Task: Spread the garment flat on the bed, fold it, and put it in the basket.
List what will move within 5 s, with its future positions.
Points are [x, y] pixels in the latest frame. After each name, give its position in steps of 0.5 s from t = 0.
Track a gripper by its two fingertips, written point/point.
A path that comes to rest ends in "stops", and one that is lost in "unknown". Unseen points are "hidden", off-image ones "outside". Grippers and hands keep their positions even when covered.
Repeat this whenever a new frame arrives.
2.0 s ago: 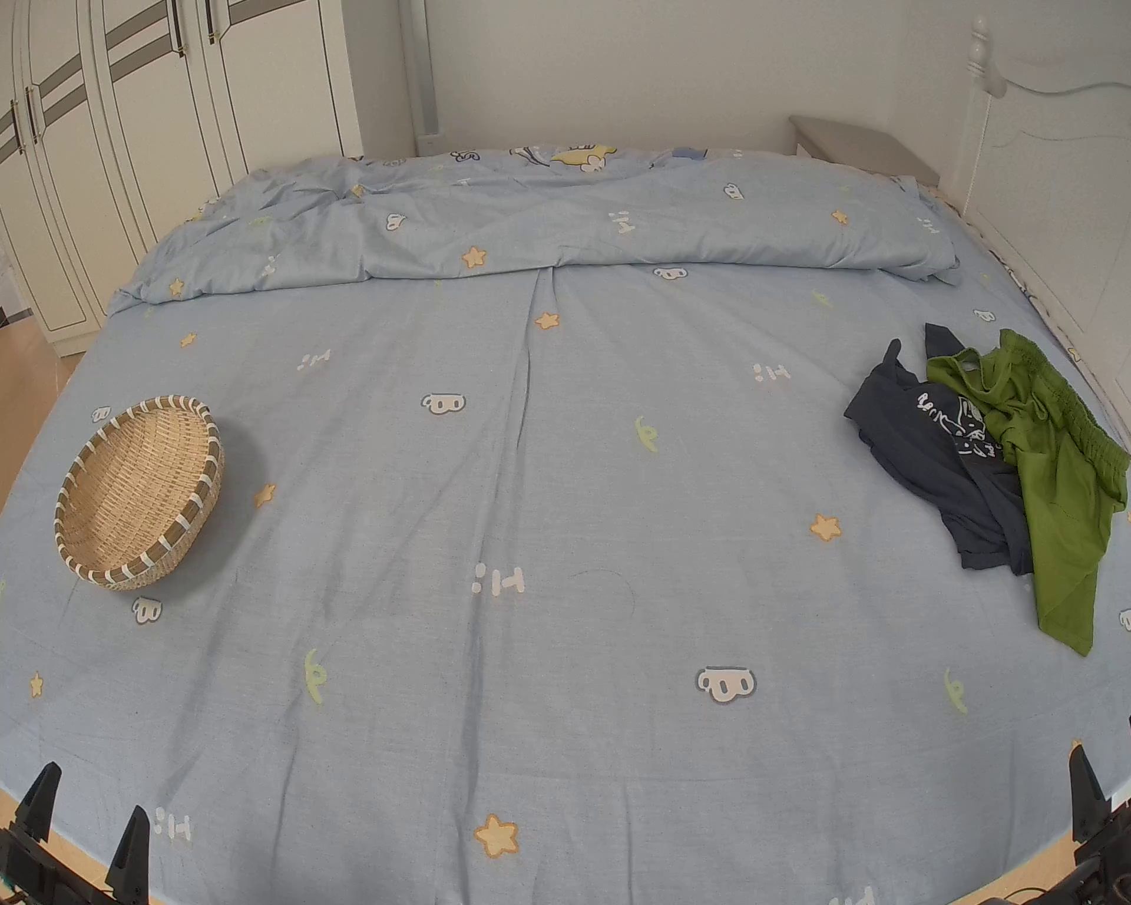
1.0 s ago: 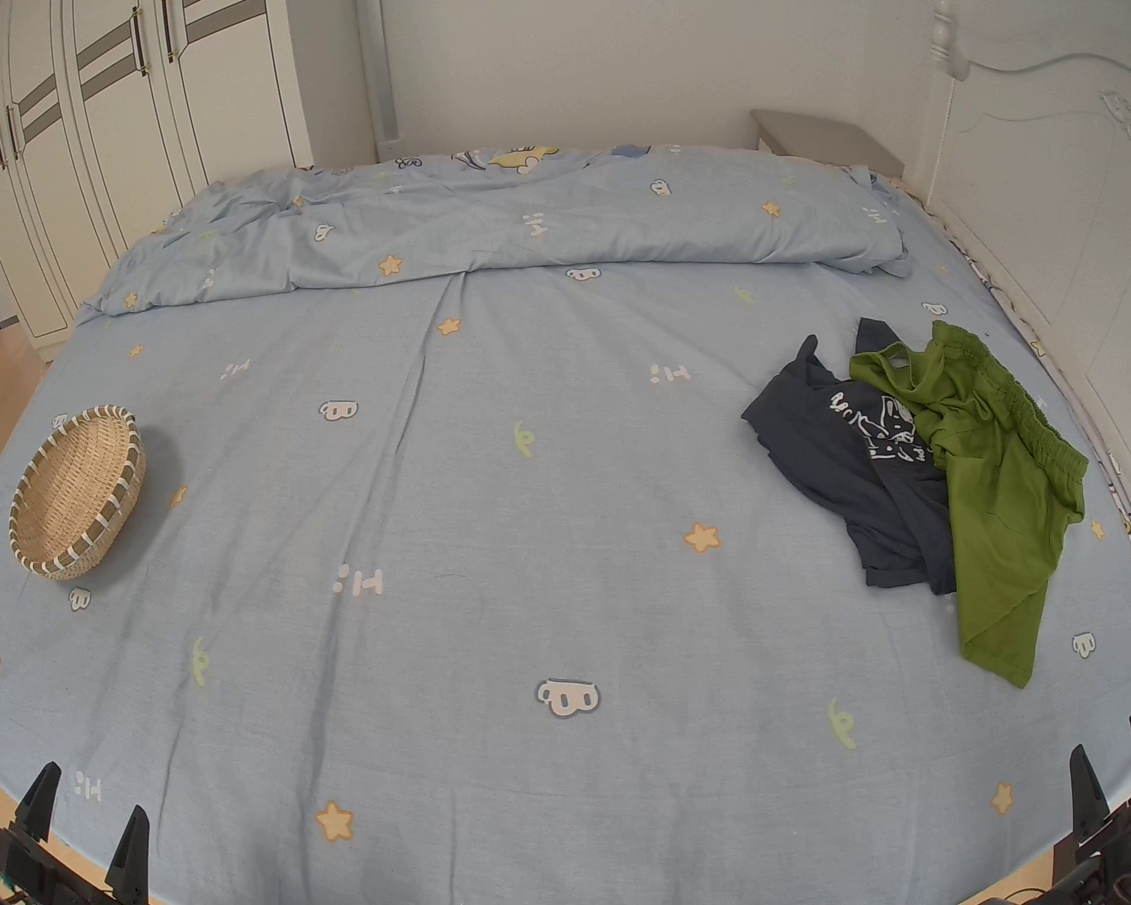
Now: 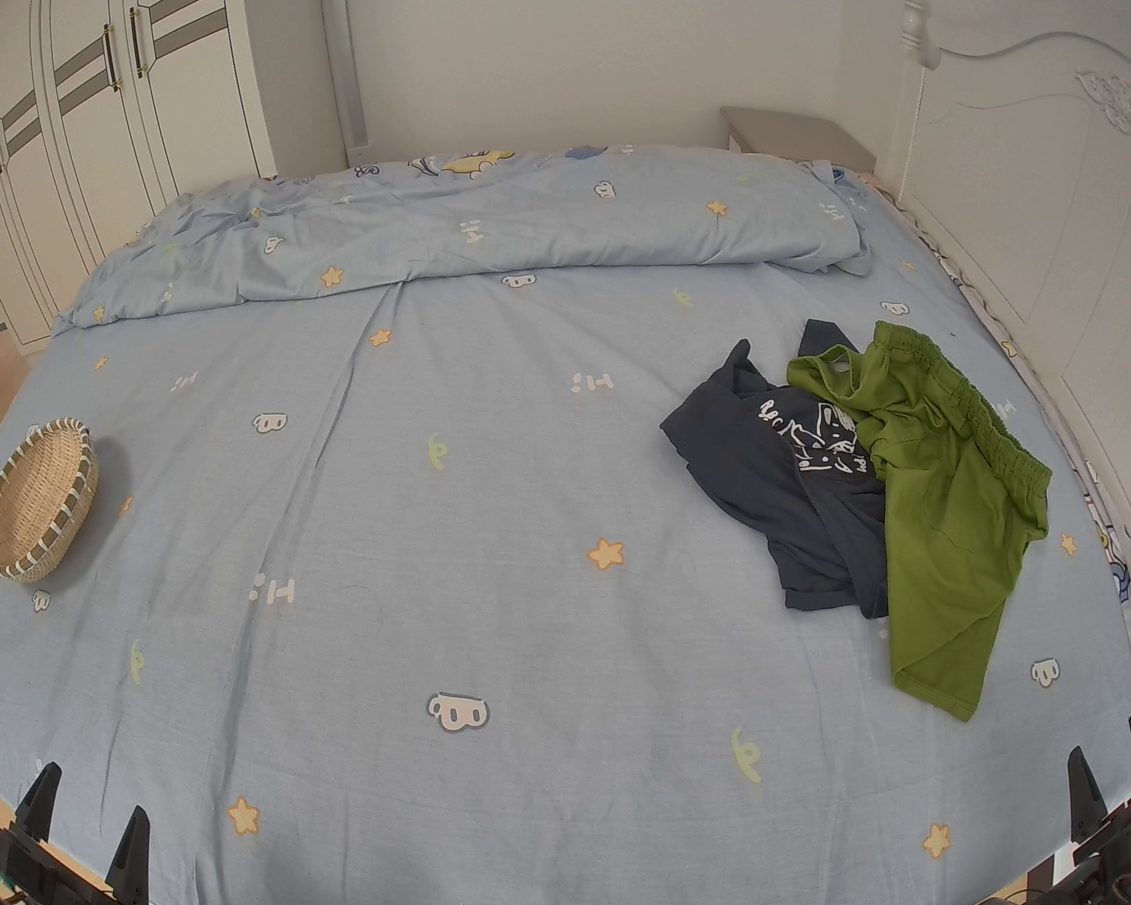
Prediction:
robot's right gripper: [1066, 755]/[1124, 720] outside outside [1005, 288]/[1067, 304] [958, 368]/[1017, 369] [944, 378]/[1002, 378] [931, 396]/[987, 395] [930, 410]/[978, 409] [952, 419]/[957, 419] [974, 403]/[978, 404] [975, 408]/[980, 409]

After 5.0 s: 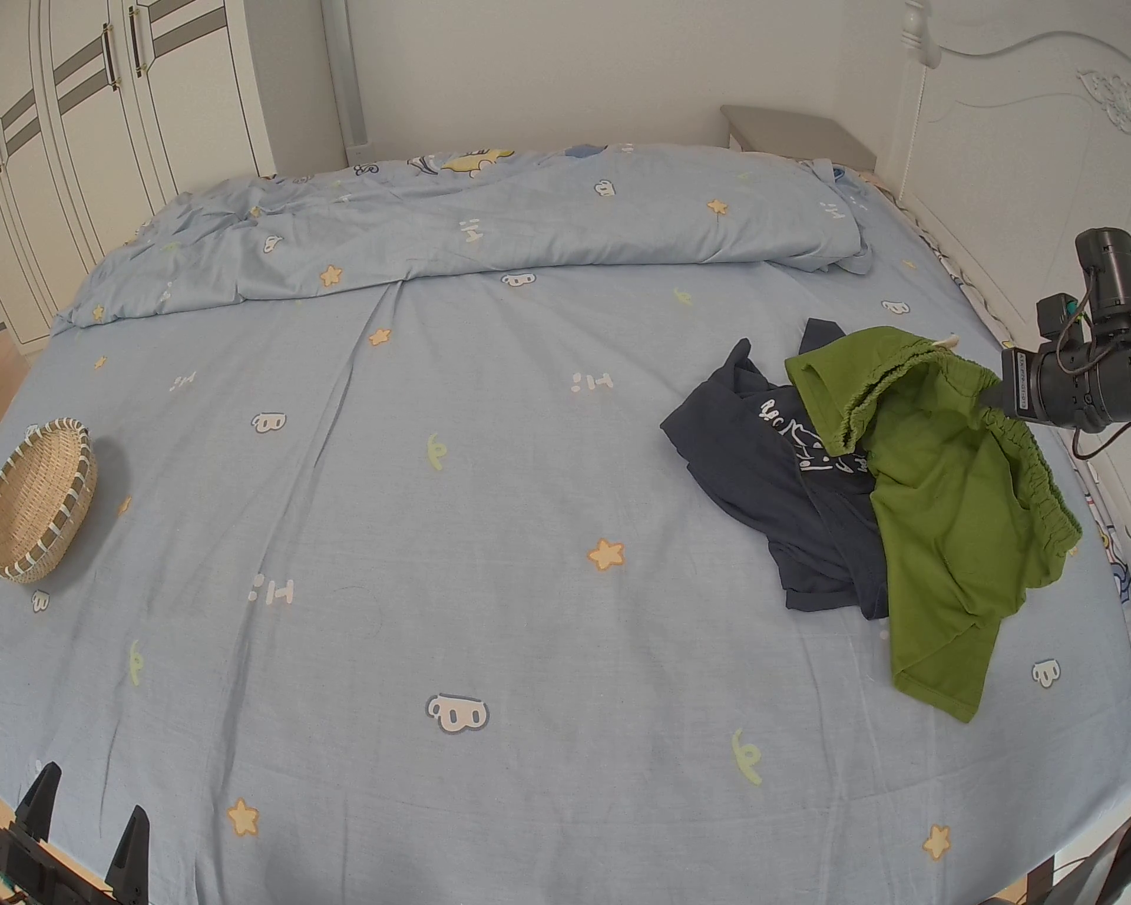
green drawstring shorts: [944, 498] [929, 501] [932, 503] [961, 499] [987, 496] [992, 500] [941, 516] [818, 539] [725, 562] [651, 586] [626, 596]
robot's right gripper: [975, 408]/[980, 409] [925, 422]/[932, 422] [919, 425]/[926, 426] [924, 423]/[930, 424] [925, 424]/[931, 425] [923, 429]/[930, 429] [866, 415]/[873, 416] [676, 388]/[686, 388] [509, 398]/[521, 398] [372, 392]/[461, 391] [350, 403]/[506, 414]

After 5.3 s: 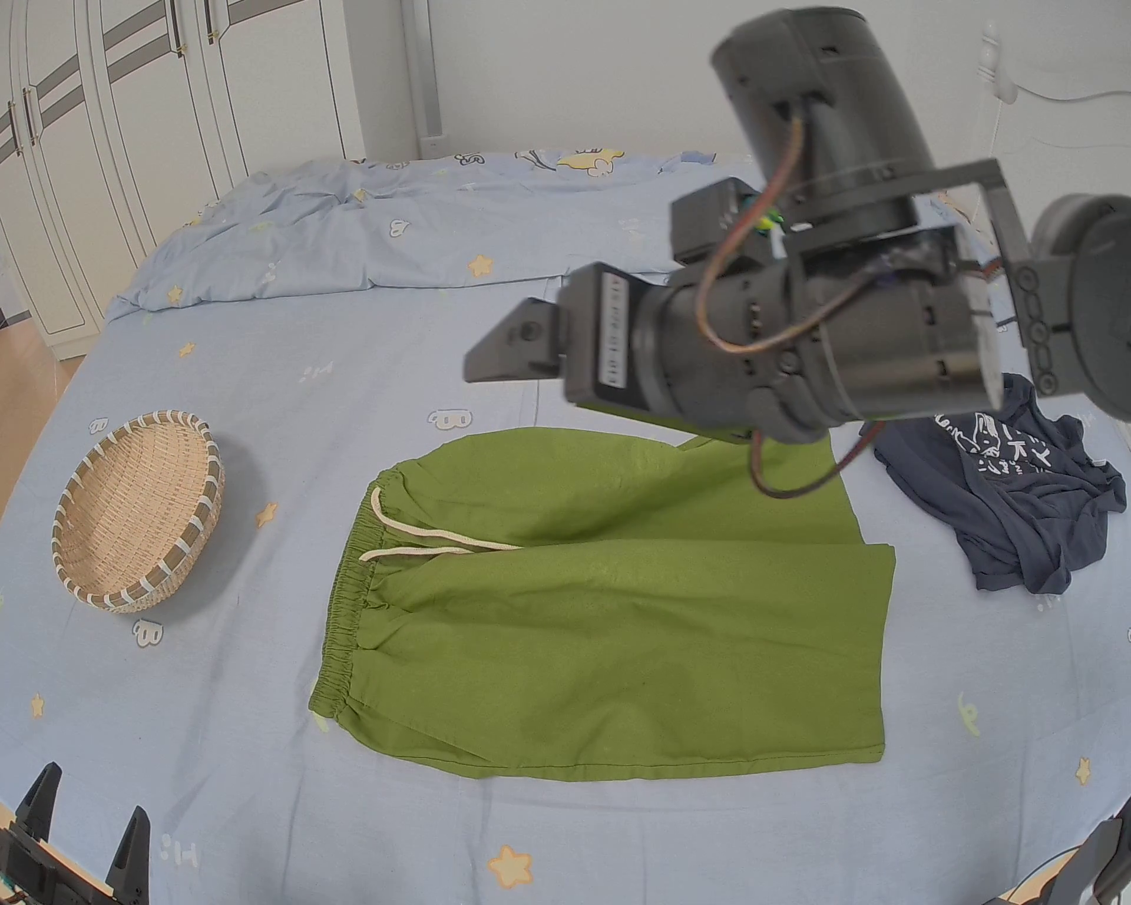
robot's left gripper: [52, 759]/[132, 803] [52, 759]/[132, 803] [22, 735]/[94, 779] [49, 648]/[50, 671] [238, 615]/[281, 606] [273, 655]/[314, 640] [301, 679]/[342, 660] [320, 682]/[359, 657] [329, 673]/[358, 650] [346, 669]/[349, 667] [346, 676]/[349, 674]
robot's right gripper: [467, 385]/[616, 413] [765, 471]/[839, 504] [896, 680]/[932, 685] [913, 704]/[941, 706] [899, 691]/[928, 682] [882, 698]/[903, 685] [876, 702]/[899, 690] [875, 703]/[897, 690] [875, 707]/[897, 692] [873, 720]/[895, 705] [863, 730]/[893, 722]

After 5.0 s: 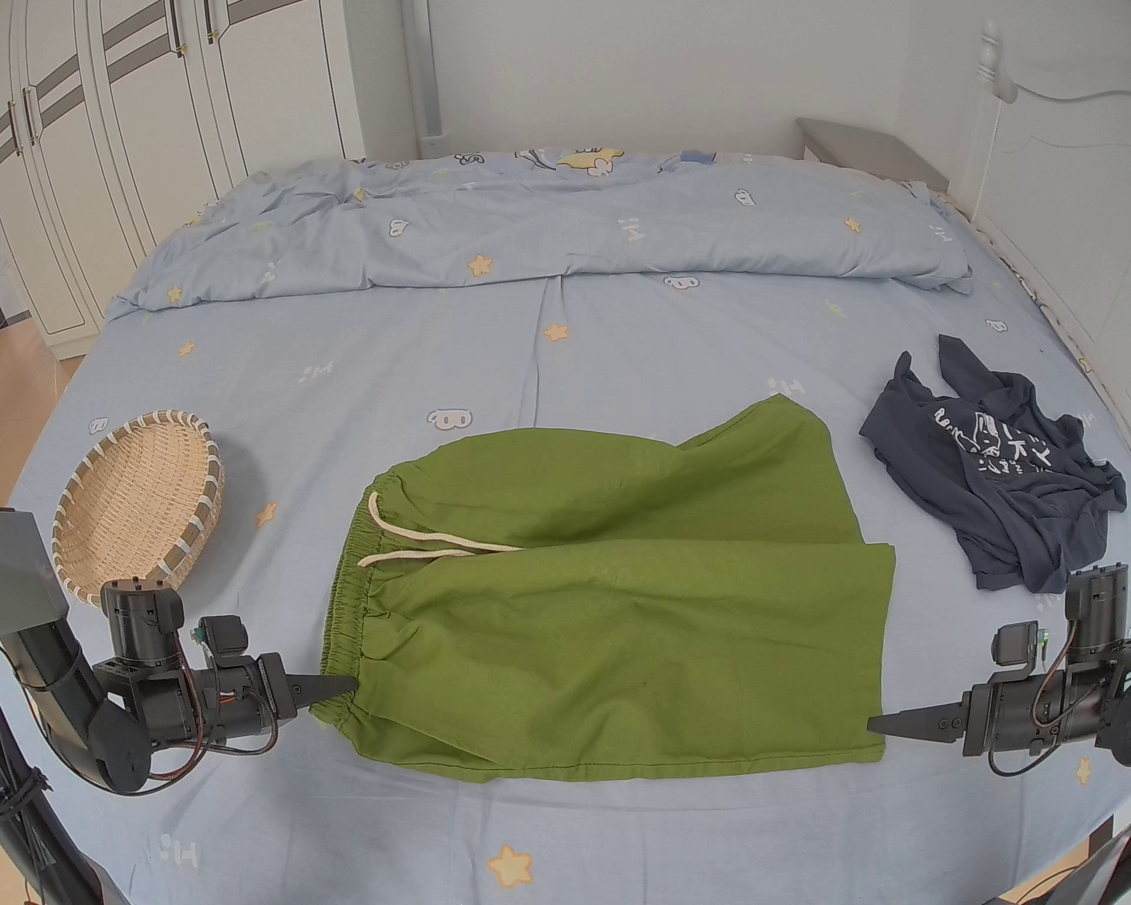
green drawstring shorts: [617, 603] [617, 603] [617, 603] [617, 603] [617, 603] [617, 603] [619, 612] [620, 643] [620, 665] stops
robot's left gripper: [346, 676]/[349, 674] [346, 676]/[349, 675] [346, 678]/[349, 676] [346, 678]/[349, 676] [345, 678]/[348, 677] [345, 680]/[348, 679] [339, 700]/[342, 698] [327, 742]/[331, 740] [323, 780]/[327, 778] [318, 798]/[321, 797] [318, 802]/[322, 802]
robot's right gripper: [863, 730]/[893, 722] [848, 726]/[881, 721] [831, 732]/[866, 721] [812, 748]/[847, 737] [826, 738]/[846, 738] [844, 724]/[846, 724] [855, 744]/[857, 744] [876, 799]/[877, 799] [889, 832]/[890, 831] [893, 851]/[894, 850] [895, 856]/[897, 855]

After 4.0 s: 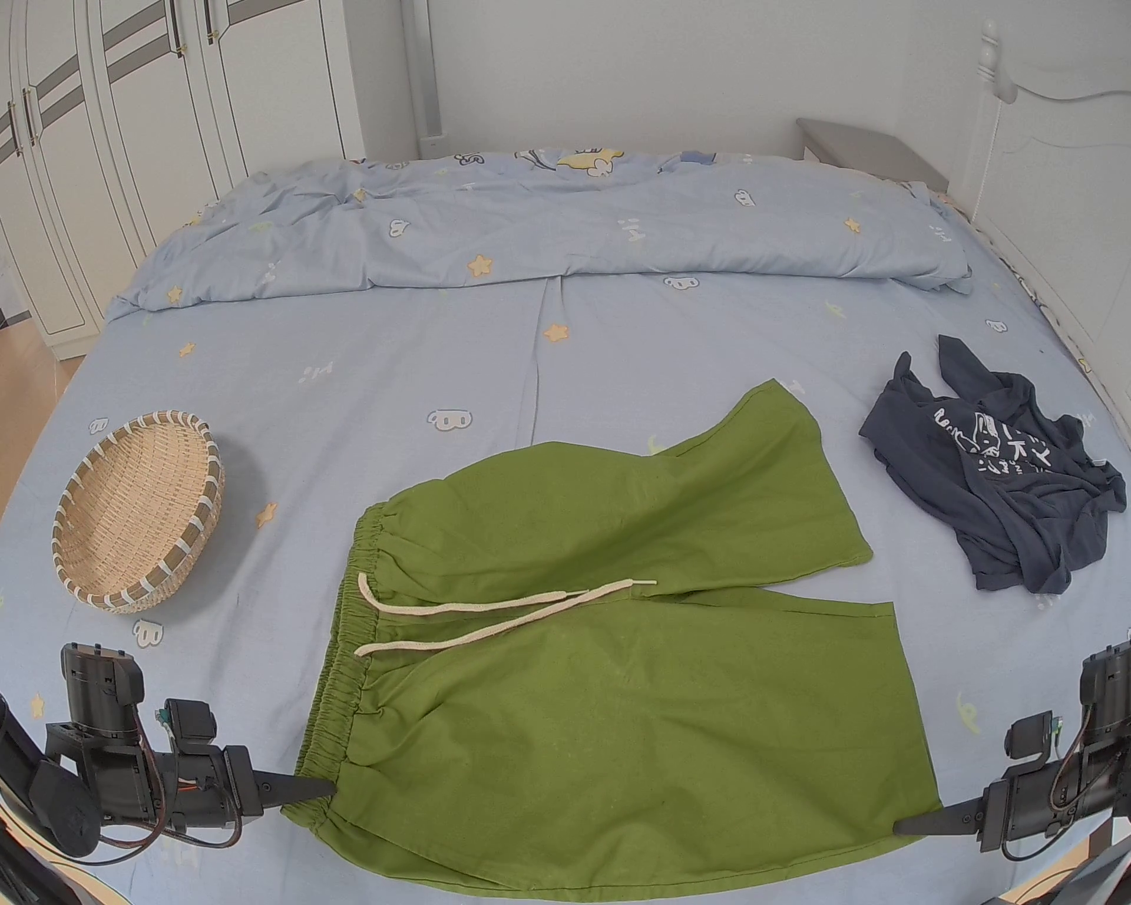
robot's left gripper: [323, 780]/[327, 778] [318, 798]/[321, 797] [318, 802]/[322, 802] [296, 794]/[338, 787] [266, 742]/[300, 713] [243, 630]/[265, 583] [283, 505]/[299, 443] [338, 535]/[362, 480] [363, 553]/[389, 500] [373, 533]/[377, 524] [379, 551]/[382, 549]
robot's right gripper: [889, 832]/[890, 831] [893, 851]/[894, 850] [895, 856]/[897, 855] [886, 864]/[912, 846] [899, 844]/[923, 830] [964, 733]/[983, 722] [1015, 536]/[1010, 535] [965, 549]/[965, 547] [954, 562]/[956, 559] [946, 573]/[948, 567] [946, 574]/[948, 568]

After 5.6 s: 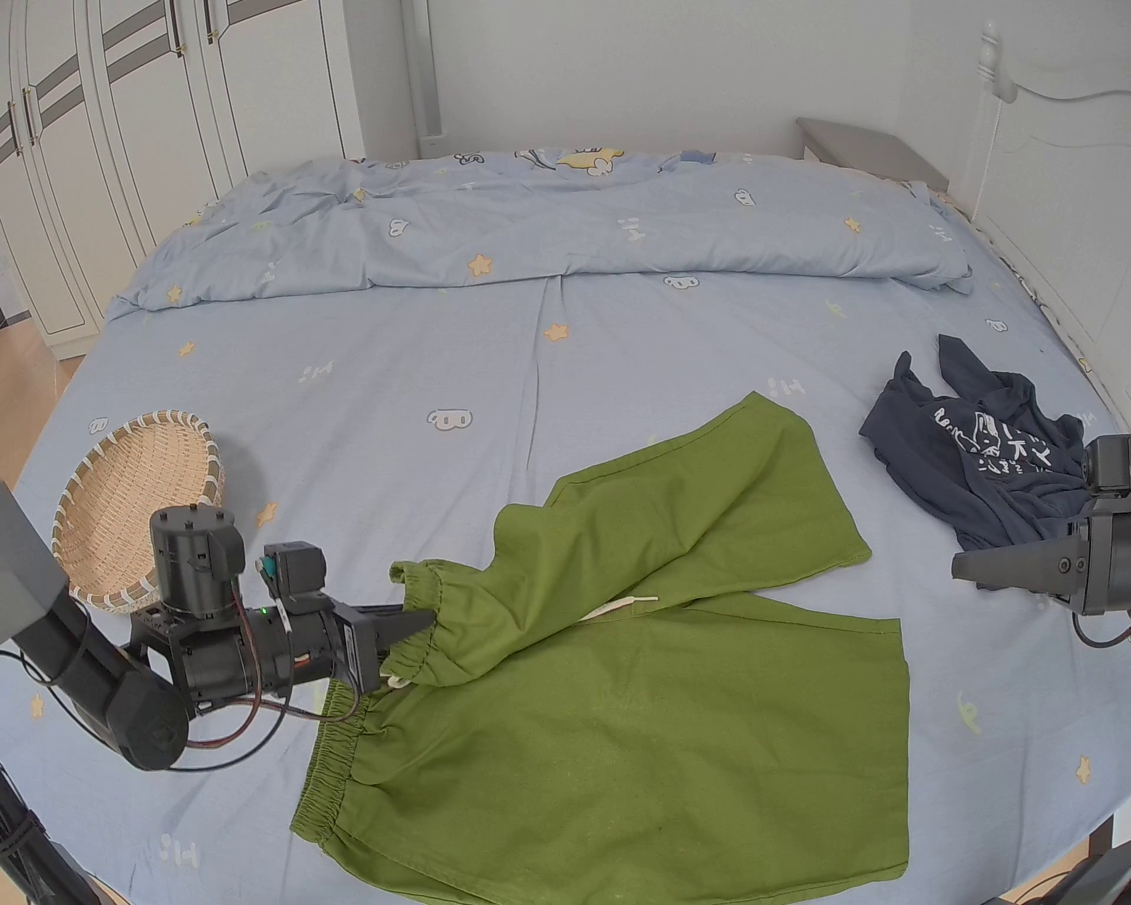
green drawstring shorts: [631, 689] [640, 703] stops
robot's left gripper: [419, 603]/[425, 606] [445, 722]/[451, 727] [437, 741]/[452, 753] [408, 727]/[481, 759] [385, 704]/[451, 716] [385, 697]/[452, 704] [390, 698]/[458, 701] [403, 678]/[471, 677] [403, 664]/[471, 659] [407, 668]/[472, 656] [401, 661]/[459, 624]
robot's right gripper: [946, 574]/[948, 567] [943, 580]/[944, 572] [941, 585]/[942, 575] [940, 586]/[941, 575] [938, 591]/[938, 579] stops

